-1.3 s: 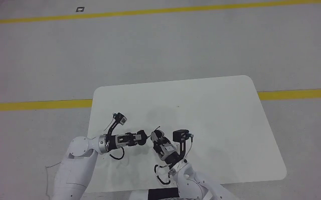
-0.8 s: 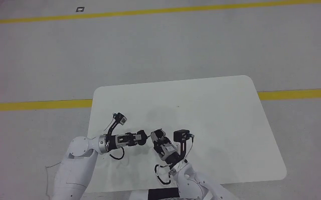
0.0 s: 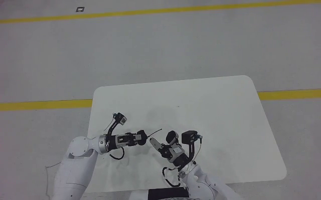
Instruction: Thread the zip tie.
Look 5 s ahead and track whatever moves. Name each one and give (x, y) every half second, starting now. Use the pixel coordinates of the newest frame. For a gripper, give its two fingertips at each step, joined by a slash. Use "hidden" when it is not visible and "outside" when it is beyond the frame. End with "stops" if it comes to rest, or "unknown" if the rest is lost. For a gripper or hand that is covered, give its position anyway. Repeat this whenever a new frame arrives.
black zip tie: (152, 133) (151, 130) (145, 122) (143, 119) (143, 118) (144, 118) stops
robot's left gripper: (147, 136)/(147, 136) (146, 133)/(146, 133) (139, 126)/(139, 126) (140, 126)/(140, 125) stops
robot's right gripper: (150, 140)/(170, 133) (150, 140)/(170, 133) (149, 139)/(162, 136) (150, 136)/(158, 138) (158, 128)/(152, 141) (158, 126)/(148, 143) (162, 121)/(147, 141) (157, 121)/(143, 138) (149, 123)/(145, 129) (147, 123)/(144, 127) (145, 125)/(145, 125)

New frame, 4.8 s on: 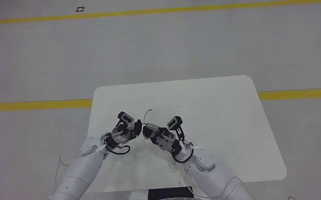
black zip tie: (144, 119) (145, 122) (148, 123) (150, 122) (152, 122) (152, 123) (153, 125) (153, 125) (154, 125) (157, 129) (153, 123)
robot's left gripper: (142, 124)/(141, 124) (142, 124)/(141, 124) (142, 124)/(141, 124) (142, 124)/(141, 124) (142, 124)/(141, 124) (142, 124)/(141, 124) (142, 124)/(141, 124) (142, 124)/(141, 124) (143, 125)/(143, 125) (146, 129)/(145, 129) (141, 123)/(141, 122)
robot's right gripper: (147, 123)/(143, 127) (147, 123)/(147, 123) (155, 121)/(155, 121) (159, 120)/(159, 120) (162, 119)/(162, 119) (164, 118)/(164, 118) (168, 118)/(167, 118) (173, 115)/(172, 115) (190, 106)/(173, 118) (205, 101)/(189, 112) (205, 101)/(189, 112)

